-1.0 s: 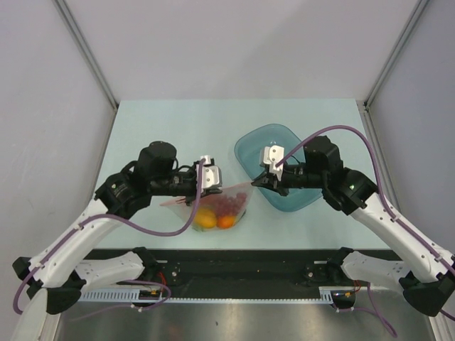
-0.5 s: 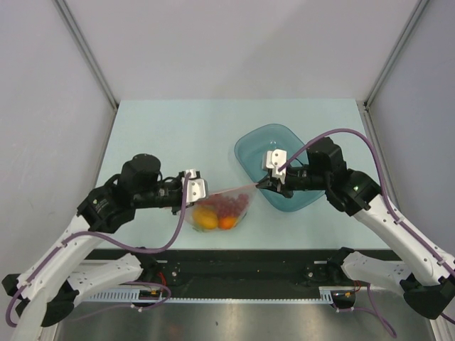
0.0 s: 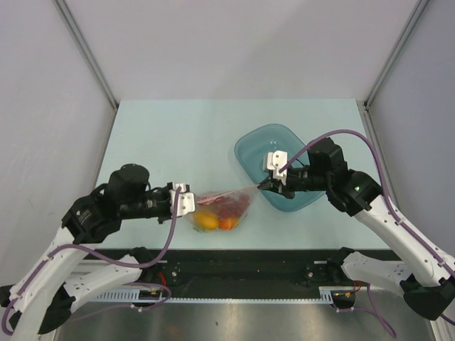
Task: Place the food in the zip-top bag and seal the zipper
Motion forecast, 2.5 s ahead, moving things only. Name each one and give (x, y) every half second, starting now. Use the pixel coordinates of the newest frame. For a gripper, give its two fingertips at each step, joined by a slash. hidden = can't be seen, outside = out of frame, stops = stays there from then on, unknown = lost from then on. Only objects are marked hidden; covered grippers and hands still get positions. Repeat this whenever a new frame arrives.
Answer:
clear zip-top bag of toy food: (218, 209) (218, 208) (209, 181) (193, 136) (199, 173) (202, 188)
robot's left gripper: (194, 204)/(194, 204) (174, 204)/(174, 204) (159, 163)/(159, 163) (148, 122)/(148, 122) (168, 191)/(168, 191) (165, 198)/(175, 222)
robot's right gripper: (259, 185)/(259, 185) (258, 183)/(258, 183) (241, 150)/(241, 150) (224, 113)/(224, 113) (224, 186)/(224, 186) (236, 217)/(233, 195)

